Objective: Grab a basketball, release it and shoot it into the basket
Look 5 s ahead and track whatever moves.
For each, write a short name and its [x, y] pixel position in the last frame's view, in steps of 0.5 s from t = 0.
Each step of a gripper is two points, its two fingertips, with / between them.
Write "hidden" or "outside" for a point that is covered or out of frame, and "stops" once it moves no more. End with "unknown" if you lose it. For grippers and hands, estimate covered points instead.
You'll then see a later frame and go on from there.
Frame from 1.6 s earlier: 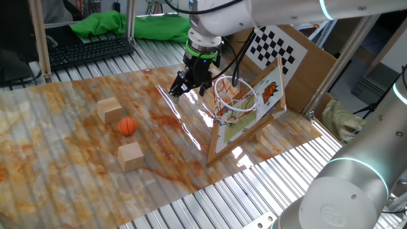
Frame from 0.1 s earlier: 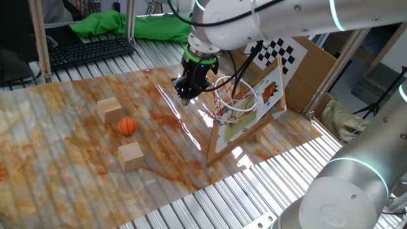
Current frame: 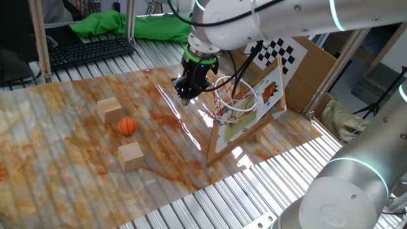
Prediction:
gripper: [183, 105]/[184, 105] [182, 105]/[182, 105] [176, 106]/[176, 106] [164, 105]/[164, 105] [144, 104]/[152, 105] [133, 103]/[149, 106] [133, 103]/[150, 106] [132, 103]/[150, 105] [134, 104]/[149, 105] [142, 105]/[143, 105] [142, 105]/[142, 105]

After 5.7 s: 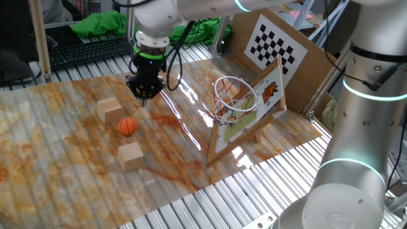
small orange basketball: [128, 126] [128, 126] [128, 126] [128, 126] [128, 126] [128, 126] [128, 126] [128, 126] [128, 127] [134, 121] [140, 111]
gripper: [141, 107]/[141, 107] [135, 111]/[137, 111] [121, 114]/[135, 114] [110, 118]/[134, 119] [110, 120]/[133, 120] [115, 123]/[138, 122] [117, 128]/[140, 127] [117, 129]/[137, 127] [120, 129]/[135, 128] [127, 123]/[142, 122] [131, 113]/[146, 111]

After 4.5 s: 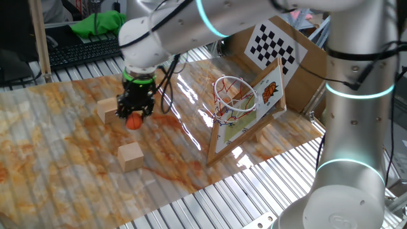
small orange basketball: [134, 121] [140, 111] [145, 97] [150, 83] [152, 78] [151, 77] [151, 77] [151, 78] [151, 78] [153, 75] [162, 65]
gripper: [125, 124]/[140, 123] [131, 116]/[146, 114] [136, 100]/[152, 99] [140, 86]/[156, 85] [142, 82]/[158, 81] [141, 81]/[157, 80] [142, 82]/[159, 81] [141, 80]/[158, 81] [141, 80]/[158, 80] [143, 80]/[160, 80] [152, 67]/[169, 68]

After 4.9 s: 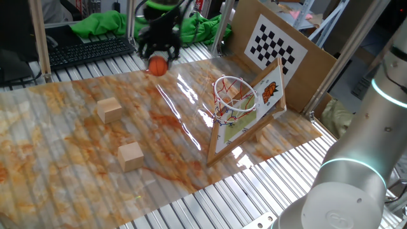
small orange basketball: [158, 66] [181, 61] [204, 57] [216, 56] [219, 57] [221, 58] [222, 59] [229, 62] [239, 68] [241, 73] [241, 76]
gripper: [152, 67]/[169, 68] [177, 60]/[194, 60] [199, 58]/[214, 58] [212, 62]/[227, 61] [211, 62]/[226, 61] [211, 61]/[227, 61] [211, 61]/[227, 62] [221, 63]/[237, 64] [230, 71]/[245, 71] [231, 75]/[246, 76] [231, 78]/[245, 79]

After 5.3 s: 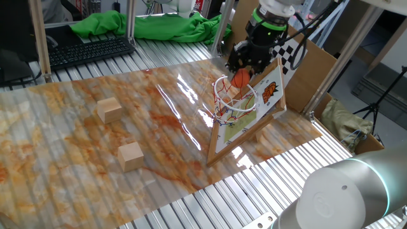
small orange basketball: [240, 78] [190, 120] [162, 103] [141, 88] [130, 75] [119, 61] [116, 56] [116, 57] [116, 58] stops
gripper: [230, 80]/[245, 81] [225, 77]/[250, 80] [224, 77]/[252, 80] [223, 77]/[251, 80] [222, 79]/[250, 82] [221, 82]/[244, 85] [220, 84]/[241, 86] [219, 87]/[237, 87] stops

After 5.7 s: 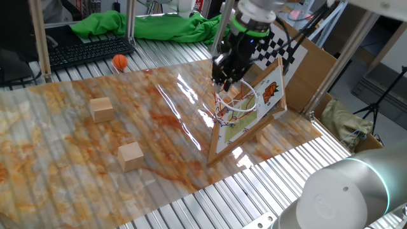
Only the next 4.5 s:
gripper: [214, 92]/[224, 90] [217, 92]/[217, 92] [217, 91]/[217, 91] [217, 92]/[217, 92] [217, 92]/[217, 92] [218, 93]/[218, 93] [217, 92]/[217, 92] [216, 92]/[216, 92] [201, 91]/[201, 91] [176, 95]/[176, 95]

